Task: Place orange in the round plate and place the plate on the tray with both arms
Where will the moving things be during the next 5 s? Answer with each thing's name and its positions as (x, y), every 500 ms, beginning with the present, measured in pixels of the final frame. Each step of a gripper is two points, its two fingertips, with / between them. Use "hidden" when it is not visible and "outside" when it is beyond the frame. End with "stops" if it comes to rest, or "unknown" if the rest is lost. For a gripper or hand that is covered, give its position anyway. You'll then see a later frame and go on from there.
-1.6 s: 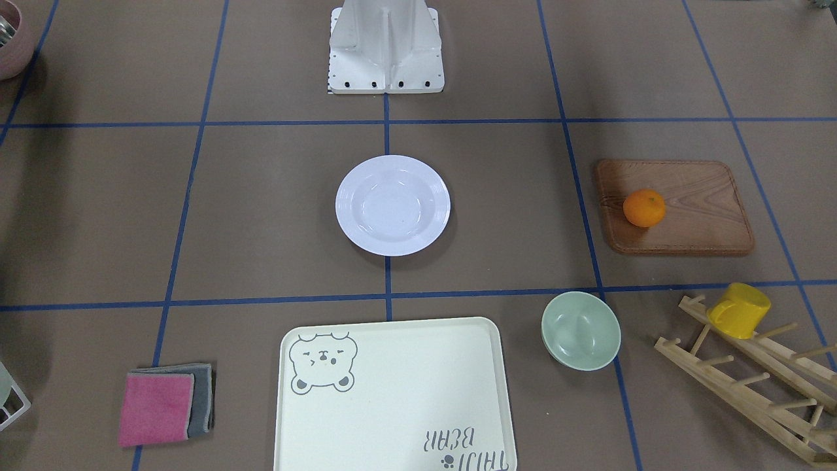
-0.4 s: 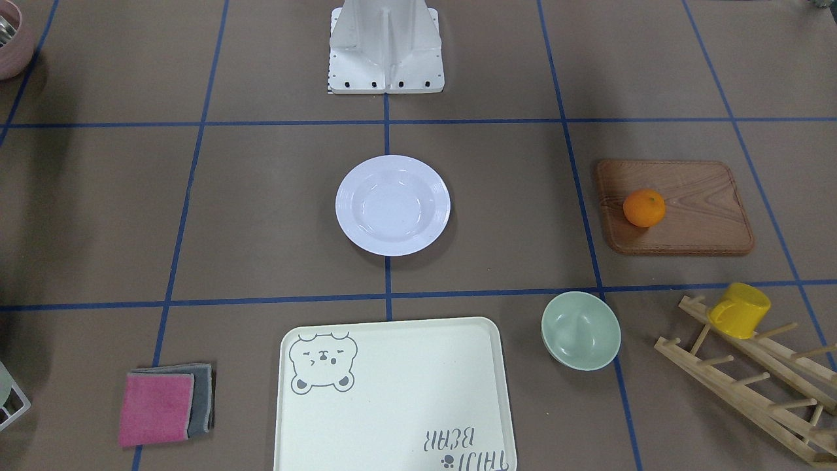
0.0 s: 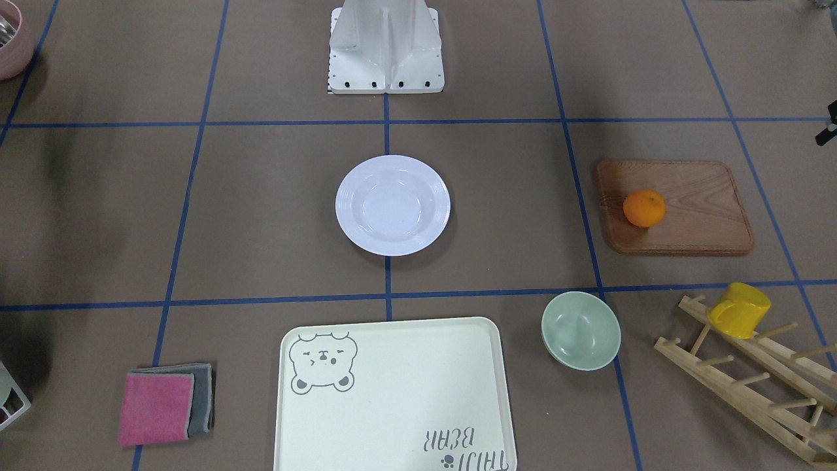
orange: (643, 208) (643, 208) (643, 208) (645, 209) (638, 209) (602, 207) (493, 200) (422, 199) (398, 202) stops
robot's left gripper: outside/(820, 143) (763, 188)/(719, 175) (690, 204)/(648, 194) (668, 210)/(626, 202) (661, 215)/(624, 209) (628, 212)/(592, 207) (497, 201)/(458, 201) (438, 202)/(399, 205) (411, 205)/(375, 207) (414, 205)/(370, 207) (473, 191)/(425, 188)
robot's right gripper: outside (17, 195)/outside (17, 195)/outside (17, 195)/outside (16, 195)/outside (22, 196)/outside (64, 194)/(10, 211) (107, 192)/(58, 210) (121, 191)/(72, 210) (131, 190)/(82, 209) (167, 188)/(124, 204)

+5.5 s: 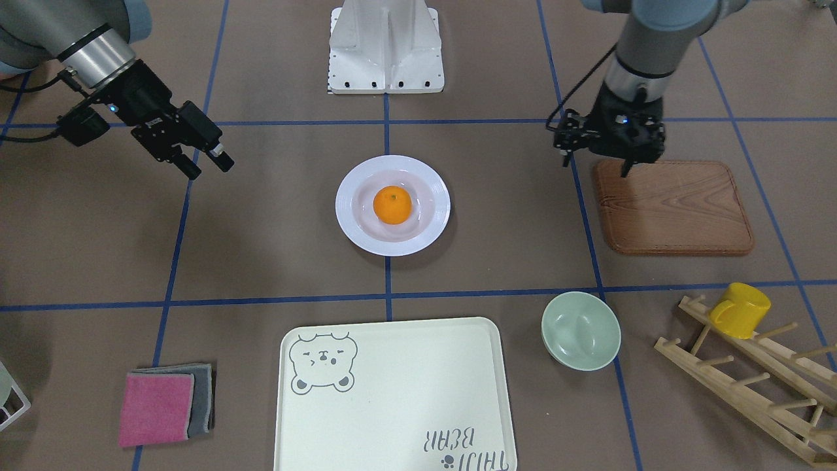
orange: (392, 205) (392, 205) (392, 205) (392, 205) (392, 205) (393, 215) (395, 224) (396, 234) (398, 243) (400, 252) (399, 279)
round white plate: (392, 205) (392, 205) (392, 205) (392, 205) (392, 205) (397, 210) (402, 214) (403, 220) (401, 226) (399, 233) (399, 258)
robot's left gripper: (618, 175)/(566, 166) (812, 165)/(750, 152) outside outside outside outside outside outside outside outside outside
robot's right gripper: (228, 169)/(197, 177) (293, 143)/(272, 151) (321, 122)/(304, 131) (351, 137)/(339, 140) (352, 167)/(341, 167) (360, 187)/(350, 186) (360, 196)/(358, 196) (364, 196)/(360, 195) (365, 198)/(364, 197) (353, 204)/(352, 204) (348, 223)/(348, 223)

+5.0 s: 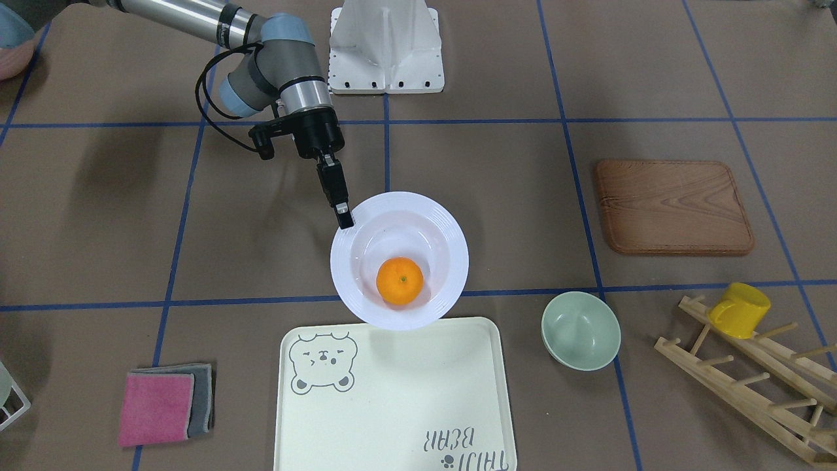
orange: (399, 281) (396, 374) (394, 413) stops
round white plate: (399, 260) (400, 353) (401, 394) stops
robot's right gripper: (348, 228)/(348, 228) (354, 314)/(354, 314) (365, 359)/(364, 358) (378, 340)/(369, 333) (366, 291)/(329, 277) (255, 260)/(200, 251) (79, 246)/(9, 250) outside outside stops

